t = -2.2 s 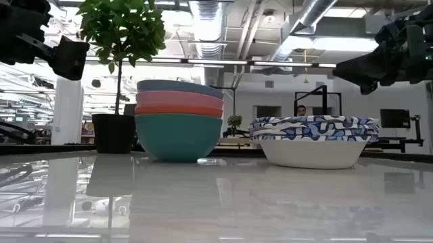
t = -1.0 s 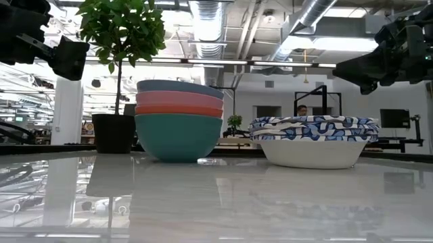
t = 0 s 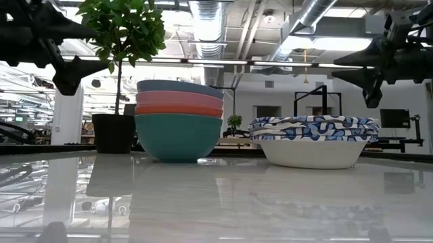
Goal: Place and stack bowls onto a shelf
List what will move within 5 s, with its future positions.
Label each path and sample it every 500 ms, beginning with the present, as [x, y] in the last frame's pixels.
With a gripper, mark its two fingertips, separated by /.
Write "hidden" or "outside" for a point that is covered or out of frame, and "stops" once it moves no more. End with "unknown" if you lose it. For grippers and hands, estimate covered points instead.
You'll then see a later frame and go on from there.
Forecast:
robot's left gripper: [108, 65]/[99, 38] [110, 60]/[104, 34] [106, 29]/outside [97, 38]/[95, 12] [96, 45]/[95, 20] [96, 52]/[97, 27] [96, 54]/[97, 29] stops
robot's right gripper: [332, 64]/[331, 75] [340, 22]/[336, 34] outside/[325, 7] [289, 63]/[294, 69] [346, 108]/[355, 108] [354, 113]/[376, 111] [357, 133]/[377, 132] [358, 130]/[372, 129] [359, 122]/[368, 121] [361, 124]/[377, 123] [365, 131]/[380, 131]

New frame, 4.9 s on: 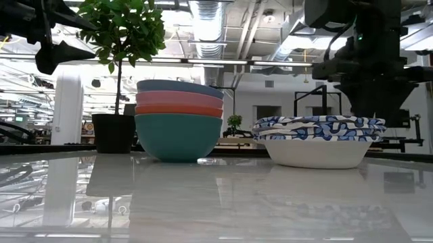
blue patterned paper bowl: [319, 135] [334, 132] [333, 123] [322, 113] [323, 124] [323, 124] [320, 121] [317, 116] [291, 66] [262, 64] [229, 74]
blue patterned paper bowl: [319, 140] [332, 140] [329, 140] [319, 140] [319, 140] [319, 140] [316, 140] [313, 140] [309, 139] stops
stack of patterned paper bowls: [318, 148] [332, 148] [328, 148] [319, 148] [319, 148] [319, 148] [317, 148] [313, 148] [309, 148] stops
robot's right gripper: [364, 131]/[380, 131] [379, 120]/[388, 119] [373, 103]/[381, 102] [345, 82]/[352, 82] [339, 81]/[341, 81] [346, 105]/[371, 104] [356, 114]/[362, 114] [350, 99]/[350, 99] [321, 59]/[321, 59] [282, 64]/[282, 64] [249, 79]/[249, 79]

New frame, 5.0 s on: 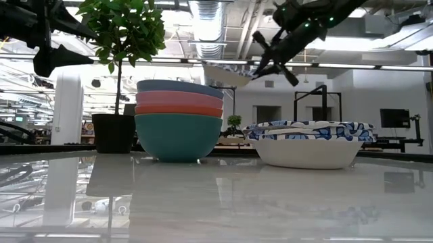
blue patterned paper bowl: [229, 74] [233, 111] [254, 132] [263, 132] [264, 132] [260, 132] [254, 131] [247, 129] [244, 129] stops
robot's right gripper: [249, 79]/[249, 79] [253, 112]/[253, 112] [279, 128]/[279, 128] [293, 132]/[294, 132] [285, 131]/[295, 133] [274, 126]/[289, 133] [276, 122]/[290, 131] [257, 114]/[270, 124] [260, 111]/[273, 123] [245, 50]/[250, 72] [218, 36]/[223, 45]

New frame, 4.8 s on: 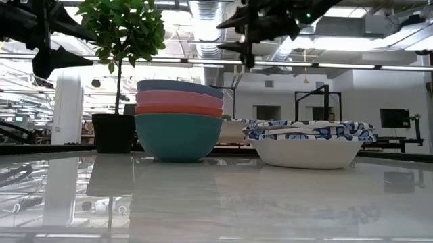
blue patterned paper bowl: [243, 129] [243, 129] [243, 129] [243, 129] [243, 129] [243, 129] [243, 129] [243, 129] [244, 127] [252, 125] [264, 129]
robot's left gripper: [93, 63]/[97, 41] [92, 66]/[96, 45] [92, 66]/[97, 45] [92, 66]/[97, 45] [91, 67]/[97, 47] [91, 68]/[96, 48] [90, 70]/[95, 50] stops
robot's right gripper: [216, 26]/[216, 44] [233, 53]/[239, 57] [235, 96]/[240, 98] [245, 127]/[249, 129] [246, 113]/[250, 115] [244, 117]/[248, 119] [243, 116]/[248, 119] [246, 123]/[251, 125] [249, 130]/[252, 131] [268, 129]/[269, 129] [280, 127]/[280, 127]

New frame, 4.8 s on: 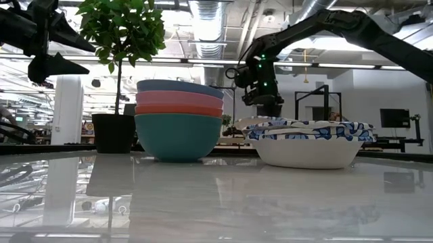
robot's right gripper: [278, 128]/[278, 128] [281, 127]/[281, 126] [278, 125]/[280, 123] [258, 80]/[262, 83] [269, 72]/[267, 77] [290, 106]/[288, 108] [285, 128]/[284, 128] [288, 142]/[285, 143] [283, 127]/[282, 129] [287, 130]/[285, 132] [294, 130]/[291, 132]

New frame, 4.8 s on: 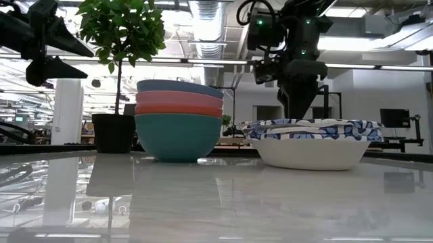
blue patterned paper bowl: [314, 138] [316, 138] [319, 138] [319, 138] [319, 138] [313, 132] [308, 126] [287, 104] [263, 78] [263, 90] [269, 112]
stack of patterned paper bowls: [313, 148] [315, 148] [317, 148] [317, 148] [317, 148] [313, 148] [308, 148] [303, 148] [298, 147] stops
robot's right gripper: [291, 130]/[288, 132] [291, 121]/[290, 121] [286, 117]/[285, 119] [289, 125]/[286, 126] [289, 131]/[286, 132] [289, 131]/[288, 132] [294, 115]/[294, 115] [291, 79]/[291, 79] [277, 65]/[277, 65] [284, 85]/[284, 85] [288, 103]/[288, 103]

